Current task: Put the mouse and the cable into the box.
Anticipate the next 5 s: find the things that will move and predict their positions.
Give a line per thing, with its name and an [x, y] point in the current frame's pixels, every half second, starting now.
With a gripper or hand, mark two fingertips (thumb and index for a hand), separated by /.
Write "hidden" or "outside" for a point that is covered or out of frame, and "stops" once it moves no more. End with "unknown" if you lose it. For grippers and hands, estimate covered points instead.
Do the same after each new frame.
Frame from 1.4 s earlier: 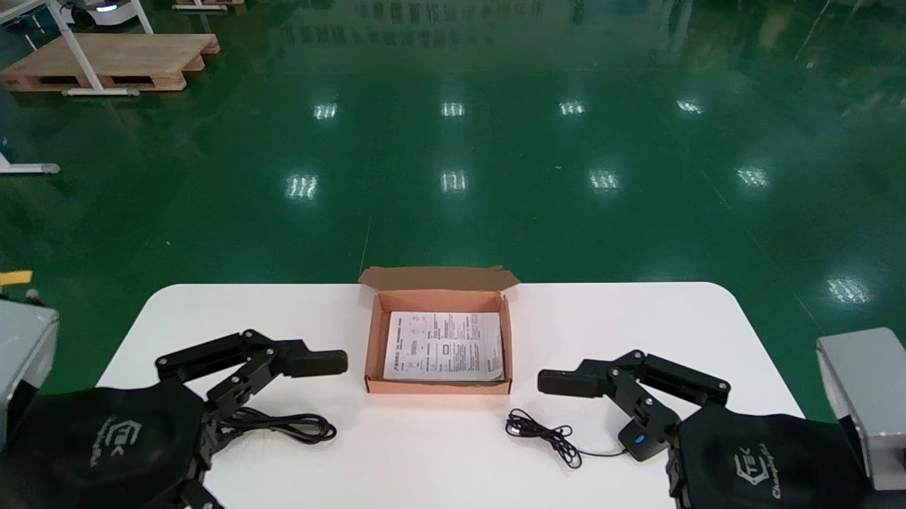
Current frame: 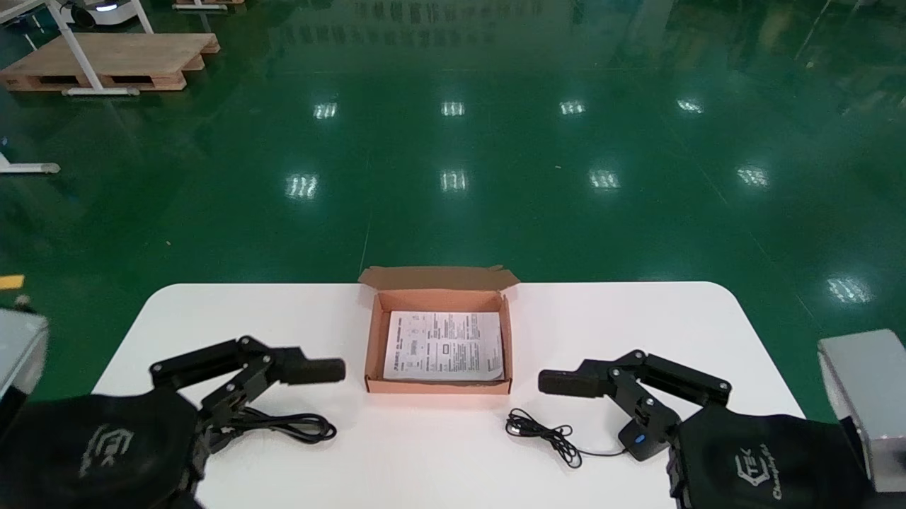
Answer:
passerby's hand: outside outside outside outside outside outside outside [892, 99]/[897, 106] [766, 87]/[774, 92] [697, 70]/[702, 76] [600, 80]/[605, 86]
robot's left gripper: outside/[332, 442] outside/[264, 457] [238, 504]/[265, 430] [256, 453]/[277, 396] [260, 445]/[280, 393] [259, 442]/[277, 390] [259, 442]/[277, 389] [259, 442]/[277, 389] [259, 442]/[277, 390] [262, 439]/[277, 393] [268, 429]/[277, 403]
robot's right gripper: outside/[541, 422] outside/[526, 440] outside/[528, 429] [530, 497]/[526, 419] outside/[532, 432] [535, 472]/[539, 413] [542, 450]/[548, 397] [547, 463]/[553, 408] [547, 463]/[553, 409] [546, 459]/[552, 412] [545, 449]/[549, 422]

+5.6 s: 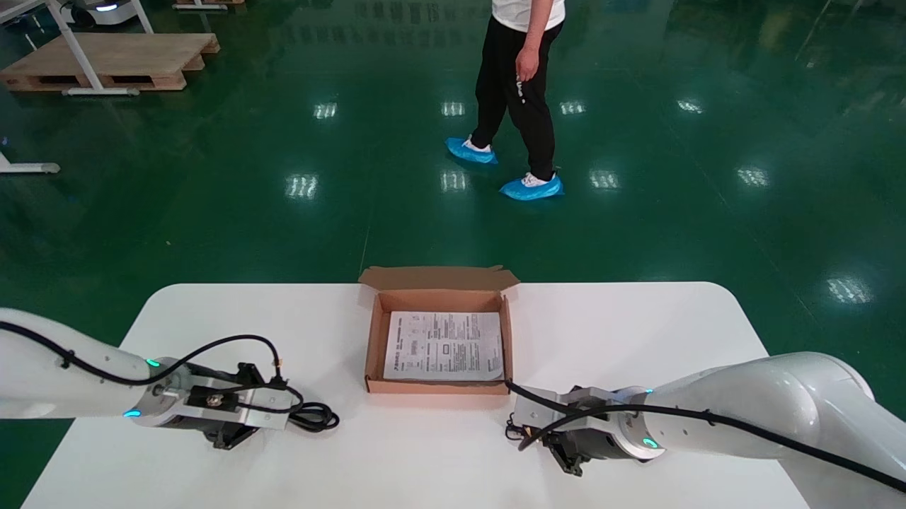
black coiled cable: [275, 416] [307, 290] [442, 307] [434, 312] [441, 324] [448, 335] [452, 342] stops
black wired mouse: hidden [672, 399] [638, 214] [641, 310] [641, 304] [641, 299] [611, 301] [535, 315] [459, 328] [420, 341] [431, 348]
passerby's hand: [517, 75]/[521, 82] [444, 48]/[449, 54] [375, 47]/[381, 53] [313, 42]/[319, 49] outside outside outside outside outside outside outside
robot's left gripper: [271, 415]/[274, 408] [325, 315]/[326, 309] [429, 306]/[431, 300] [431, 317]/[433, 311] [436, 326]/[439, 321] [435, 327]/[439, 318] [364, 280]/[367, 255] [286, 243]/[280, 201] stops
robot's right gripper: [548, 434]/[549, 427] [613, 301]/[615, 296] [664, 190]/[668, 186] [662, 193]/[666, 188] [663, 193]/[666, 188] [663, 193]/[666, 188] [649, 194]/[652, 189] [584, 201]/[586, 196] [448, 226]/[449, 220] [409, 268]/[409, 262] [428, 291]/[428, 285]

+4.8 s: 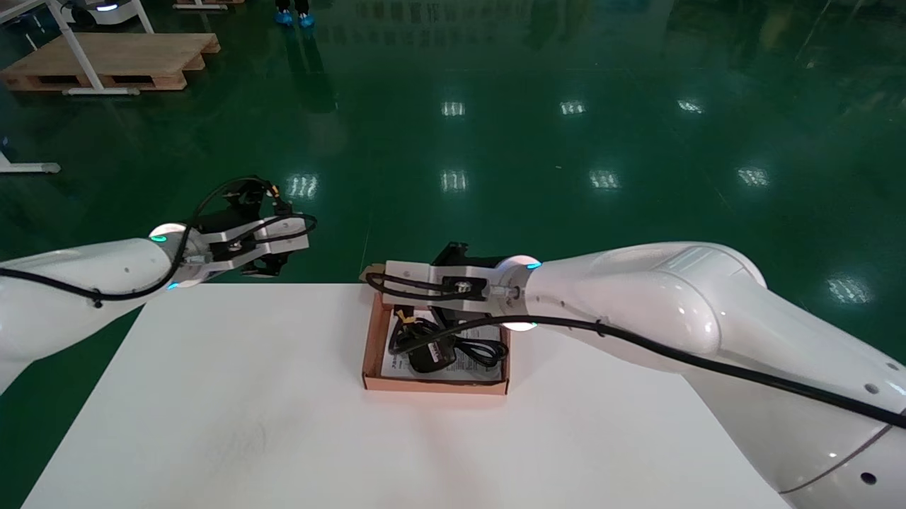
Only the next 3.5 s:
black wired mouse: [430, 348] [433, 349] [435, 351] [457, 359] stops
robot's left gripper: [284, 248]/[276, 200] [283, 249]/[276, 200] [283, 250]/[276, 201] [283, 249]/[276, 201] [284, 249]/[276, 201] [293, 273]/[281, 225] [328, 326]/[307, 279] [360, 360]/[336, 307]
robot's right gripper: [423, 286]/[423, 280] [428, 294]/[429, 286] [428, 299]/[430, 277] [431, 317]/[437, 274] [442, 380]/[457, 325] [448, 430]/[470, 369] [471, 462]/[493, 385] outside/[541, 397]

